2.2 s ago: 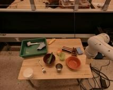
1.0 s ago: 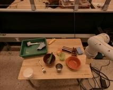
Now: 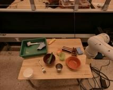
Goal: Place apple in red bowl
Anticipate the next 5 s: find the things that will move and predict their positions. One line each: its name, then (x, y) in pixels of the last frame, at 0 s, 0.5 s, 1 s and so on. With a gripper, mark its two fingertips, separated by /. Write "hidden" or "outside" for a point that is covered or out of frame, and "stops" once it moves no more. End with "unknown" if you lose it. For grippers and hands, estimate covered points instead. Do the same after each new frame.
robot's right gripper: (87, 64)/(84, 53) (87, 63)/(84, 53) (87, 56)/(82, 46) (85, 49)/(77, 41) (84, 49)/(77, 42) (83, 48)/(76, 42) (79, 45)/(70, 41) (74, 43)/(65, 42) (69, 45)/(61, 44) (66, 47)/(58, 47) (65, 49)/(57, 49)

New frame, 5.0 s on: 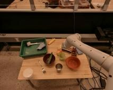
red-yellow apple: (59, 52) (59, 52) (59, 52) (59, 52) (59, 52) (59, 52) (59, 52) (65, 49) (72, 47) (78, 50) (80, 56)
robot's right gripper: (65, 49)/(57, 49) (64, 49)/(56, 50) (64, 50)/(56, 51) (63, 51)/(55, 52) (63, 50)/(55, 52) (62, 52)/(55, 53) (60, 53)/(57, 53) (64, 48)/(61, 48) (72, 46)/(69, 46) (77, 51)/(74, 50) (81, 56)/(78, 55)

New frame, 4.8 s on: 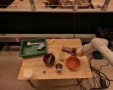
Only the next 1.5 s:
red-yellow apple: (80, 53) (81, 59) (74, 60) (72, 61)
robot's right gripper: (80, 54)/(77, 53) (82, 59)/(77, 58) (76, 61)/(70, 60) (74, 61)/(68, 59)

